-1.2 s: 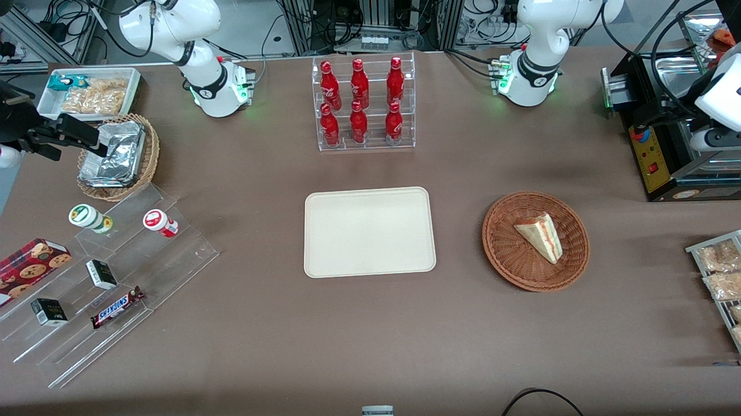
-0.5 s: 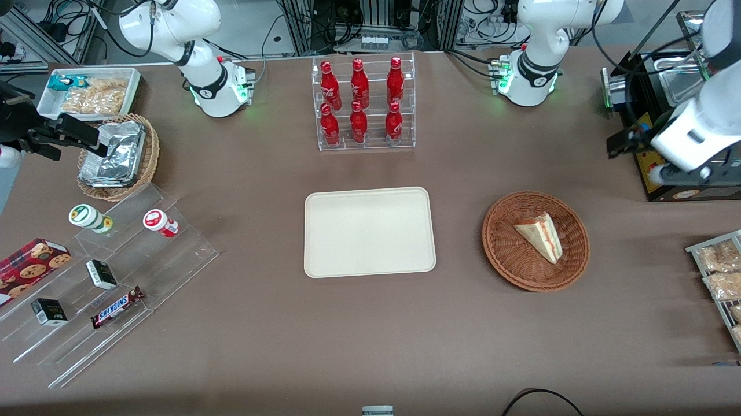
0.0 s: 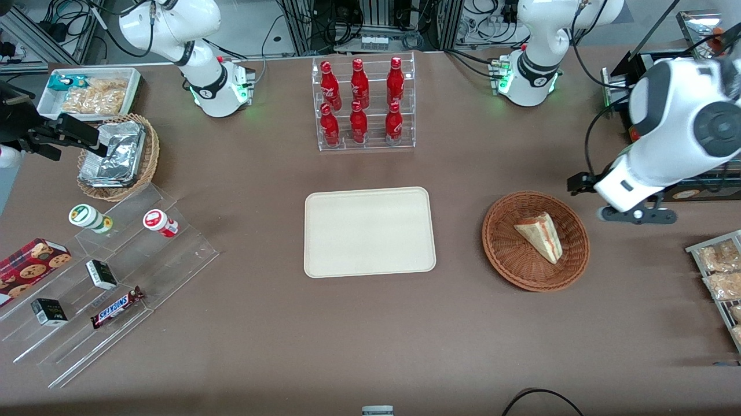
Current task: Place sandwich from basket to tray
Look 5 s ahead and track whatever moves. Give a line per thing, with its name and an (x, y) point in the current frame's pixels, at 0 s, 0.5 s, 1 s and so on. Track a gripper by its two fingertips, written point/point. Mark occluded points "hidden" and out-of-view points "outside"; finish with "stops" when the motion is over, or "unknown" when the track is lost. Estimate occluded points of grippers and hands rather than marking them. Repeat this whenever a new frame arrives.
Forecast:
triangular sandwich: (541, 236) (541, 236) (541, 236) (541, 236) (541, 236) (541, 236) (541, 236) (543, 238) (506, 234) (449, 234) (401, 233)
gripper: (576, 191)/(617, 193) (553, 206)/(589, 209) (542, 215)/(575, 212) (540, 230)/(565, 212) (537, 237)/(554, 213) (532, 236)/(549, 212) (534, 233)/(542, 221) (540, 227)/(545, 223) (511, 218)/(516, 216) (452, 220)/(458, 219) (401, 215)/(406, 215)

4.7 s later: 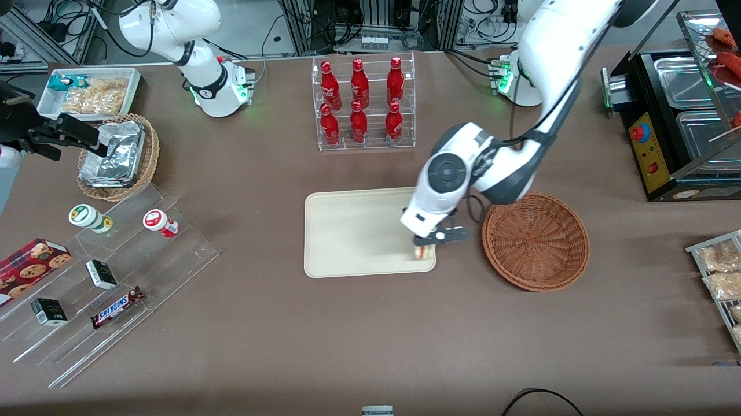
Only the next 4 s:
triangular sandwich: (423, 235) (384, 232) (374, 232) (368, 232) stops
gripper: (426, 219)/(432, 218) (385, 214)/(390, 213) (367, 217)/(372, 216) (361, 220)/(376, 216) (365, 217)/(398, 206) (404, 211)/(437, 196) (467, 224)/(500, 205) (523, 207)/(562, 192) (582, 159)/(627, 157)

